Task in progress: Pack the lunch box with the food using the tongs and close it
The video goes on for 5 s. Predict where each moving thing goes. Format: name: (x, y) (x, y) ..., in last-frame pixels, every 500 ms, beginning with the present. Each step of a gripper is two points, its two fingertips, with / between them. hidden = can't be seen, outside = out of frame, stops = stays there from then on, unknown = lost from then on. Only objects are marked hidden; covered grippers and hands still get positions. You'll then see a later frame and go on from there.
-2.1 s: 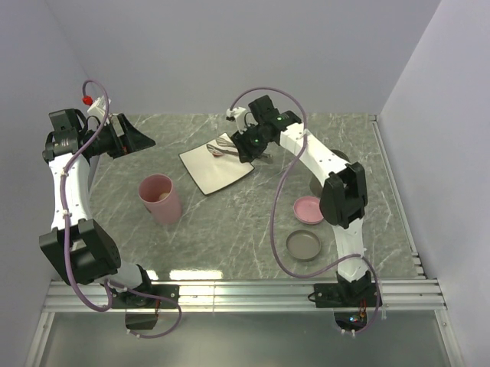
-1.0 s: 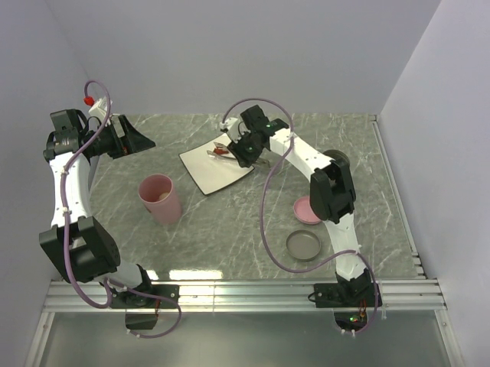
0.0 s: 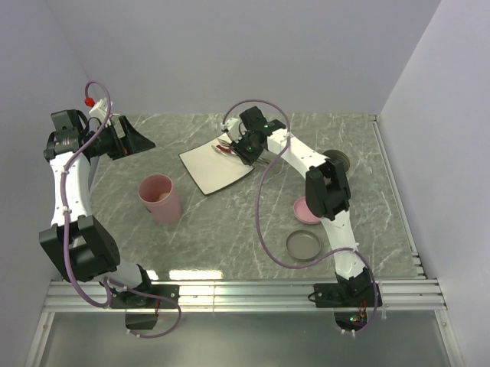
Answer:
metal tongs: (240, 154) (238, 155) (239, 153) (250, 152) (298, 146) (351, 163) (363, 177) (362, 177) (357, 170) (311, 153) (256, 160)
small red food piece: (224, 149) (220, 151) (213, 152) (219, 148) (265, 132) (327, 141) (339, 160) (338, 163) hidden hidden hidden
robot's right gripper: (245, 164)/(250, 156) (245, 167)/(249, 162) (243, 161)/(247, 156) (250, 162)/(255, 157) (307, 161)/(313, 156) (355, 175)/(363, 172) (361, 187)/(369, 186) (358, 189)/(369, 187) (358, 180)/(370, 178) (308, 163)/(317, 158) (248, 172)/(256, 167)

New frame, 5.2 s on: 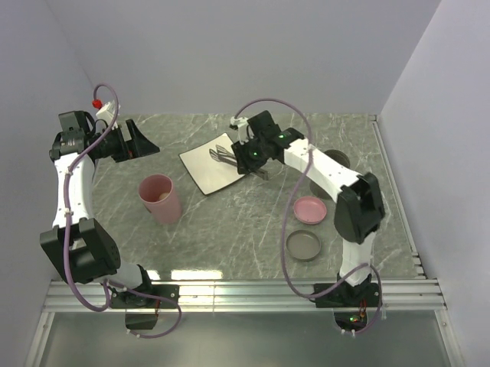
metal tongs: (237, 162) (225, 161) (223, 167) stops
round pink lid: (310, 210) (310, 210) (310, 210) (310, 210) (310, 210) (310, 210) (310, 210) (310, 210) (310, 210) (310, 210) (303, 201)
robot's right gripper: (239, 172)/(246, 167) (225, 171)/(233, 167) (224, 180)/(234, 173) (223, 183)/(236, 175) (222, 184)/(238, 174) (223, 167)/(240, 153) (278, 195)/(292, 174) (300, 228)/(312, 213) (294, 219)/(306, 210) (292, 214)/(301, 210) (296, 216)/(296, 216)

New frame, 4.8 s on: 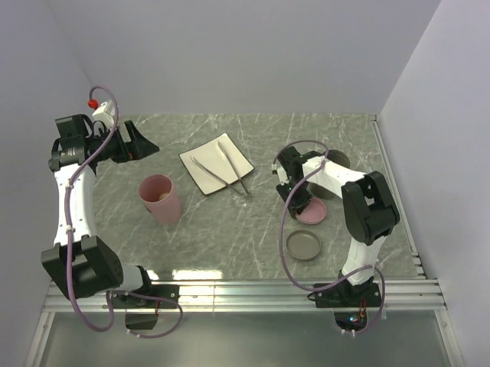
round pink lid: (310, 210) (295, 191) (257, 138) (220, 136) (199, 151) (195, 150) (193, 147) (186, 140) (167, 155) (148, 176) (152, 185)
robot's left gripper: (140, 150)/(158, 148) (130, 146)/(153, 146) (148, 143)/(162, 143) (181, 154)/(185, 154) (187, 153)/(189, 153) (188, 153)/(189, 153) (188, 152)/(188, 152) (183, 150)/(183, 150) (154, 147)/(154, 147) (144, 173)/(144, 173) (150, 183)/(150, 183)
robot's right gripper: (293, 216)/(299, 213) (283, 200)/(283, 200) (251, 145)/(251, 145) (219, 139)/(219, 139) (198, 155)/(198, 155) (192, 155)/(192, 155) (190, 156)/(191, 154) (208, 151)/(215, 142) (246, 157)/(260, 144) (259, 167)/(276, 152) (261, 167)/(277, 152)

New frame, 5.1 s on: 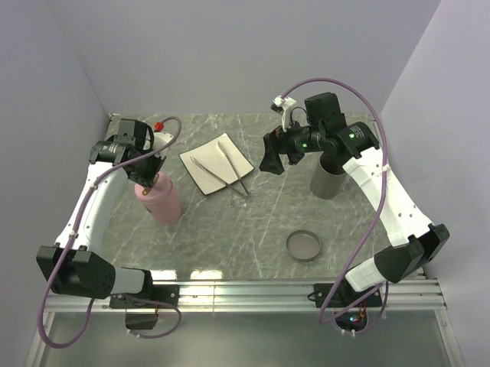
robot's left gripper: (152, 183)/(152, 183) (157, 184)/(157, 184) (156, 183)/(156, 183) (155, 183)/(155, 183) (155, 185)/(156, 186) (155, 187)/(157, 188) (153, 185)/(165, 191) (162, 172)/(174, 181) (226, 183)/(228, 201) (287, 231)/(280, 243) (298, 251)/(293, 260)
robot's right gripper: (261, 167)/(278, 152) (261, 167)/(278, 152) (261, 167)/(278, 152) (261, 168)/(278, 153) (261, 169)/(278, 154) (262, 170)/(279, 155) (267, 166)/(285, 152) (277, 160)/(295, 148) (325, 141)/(343, 141) (343, 142)/(360, 146) (349, 138)/(364, 143)

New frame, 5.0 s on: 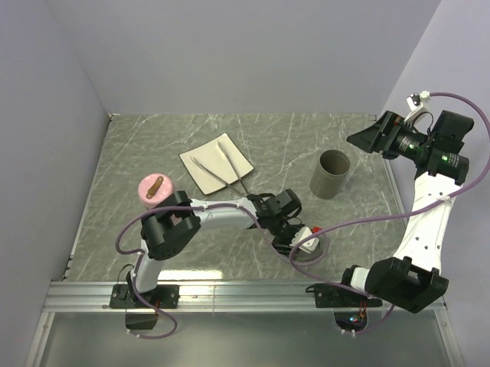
round grey lid: (303, 245) (303, 245) (291, 239) (263, 192) (239, 151) (221, 119) (222, 119) (219, 117) (217, 117) (216, 119) (243, 124)
robot's left gripper: (299, 251)/(295, 260) (298, 260)/(296, 264) (283, 251)/(283, 251) (272, 200)/(272, 200) (242, 143)/(242, 143) (219, 109)/(219, 109) (216, 103)/(215, 103) (214, 103)/(214, 103) (213, 102)/(213, 102) (213, 104)/(213, 103) (215, 119)/(208, 101)
robot's right gripper: (349, 138)/(364, 142) (349, 137)/(364, 142) (349, 135)/(363, 140) (354, 123)/(366, 125) (317, 134)/(330, 128) (262, 128)/(268, 116) (231, 109)/(233, 99) (220, 120)/(224, 109) (220, 123)/(223, 113) (222, 117)/(222, 117) (239, 119)/(239, 119)

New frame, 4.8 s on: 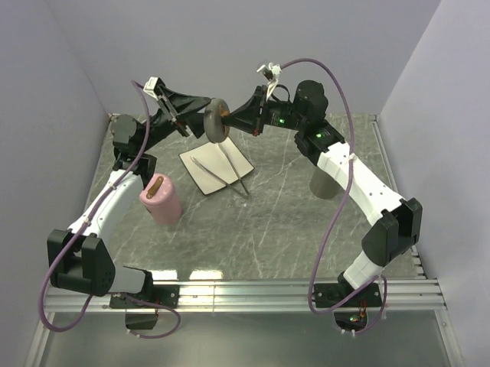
round grey lid: (217, 121) (284, 128) (335, 144) (337, 152) (338, 159) (335, 159) stops
robot's left gripper: (219, 114)/(210, 99) (209, 126)/(213, 112) (208, 140)/(224, 142) (206, 146)/(224, 149) (206, 146)/(224, 150) (205, 147)/(223, 150) (205, 148)/(223, 152) (205, 151)/(223, 154) stops
robot's right gripper: (223, 119)/(223, 119) (290, 113)/(290, 113) (340, 145)/(340, 145) (342, 154)/(342, 154) (338, 155)/(338, 155) (335, 156)/(335, 156) (337, 157)/(337, 157) (334, 161)/(334, 161) (329, 160)/(336, 158) (333, 148)/(342, 146) (359, 147)/(362, 148)

